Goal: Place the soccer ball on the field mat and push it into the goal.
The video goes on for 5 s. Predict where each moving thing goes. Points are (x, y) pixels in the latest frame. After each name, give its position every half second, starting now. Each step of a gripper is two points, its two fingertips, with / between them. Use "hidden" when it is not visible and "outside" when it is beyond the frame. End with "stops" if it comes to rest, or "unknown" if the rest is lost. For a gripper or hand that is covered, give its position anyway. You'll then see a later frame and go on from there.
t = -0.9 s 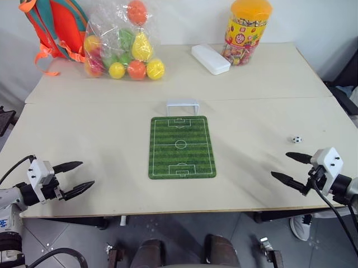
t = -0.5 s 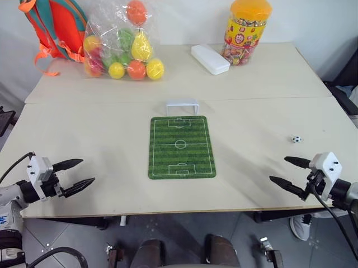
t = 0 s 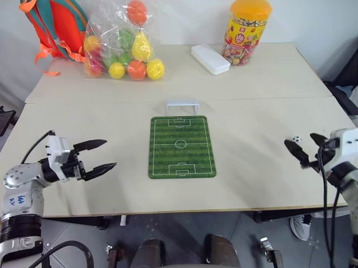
small black-and-white soccer ball: (297, 140) (297, 140) (295, 139) (292, 139) (245, 151) (188, 166) (176, 168) (176, 166) (177, 169) stops
left gripper: (107, 141)/(116, 163) (120, 150)/(127, 173) (120, 149)/(128, 172) (120, 148)/(128, 171) (120, 155)/(126, 179) (119, 164)/(124, 188) (118, 166)/(122, 191) (118, 164)/(123, 190) (119, 160)/(124, 185) (118, 157)/(124, 181) (117, 155)/(124, 180)
right gripper: (284, 141)/(310, 134) (288, 136)/(312, 135) (287, 137)/(303, 135) (285, 138)/(295, 136) (240, 153)/(245, 148) (184, 172)/(184, 163) (172, 175)/(172, 165) (172, 172)/(172, 162) (173, 177)/(172, 162) (173, 178)/(172, 154) (175, 179)/(173, 170)

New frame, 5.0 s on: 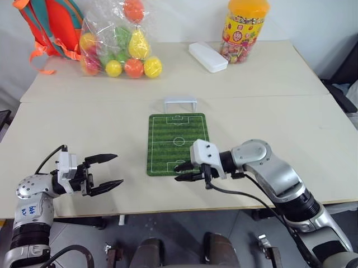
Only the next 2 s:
small black-and-white soccer ball: (178, 169) (179, 158) hidden (185, 102) (185, 103)
left gripper: (117, 155)/(124, 180) (119, 157)/(124, 182) (118, 141)/(125, 165) (106, 124)/(120, 142) (87, 130)/(103, 144)
right gripper: (175, 179)/(173, 170) (172, 170)/(172, 165) (181, 118)/(182, 115) (221, 127)/(221, 123) (251, 148)/(257, 130)

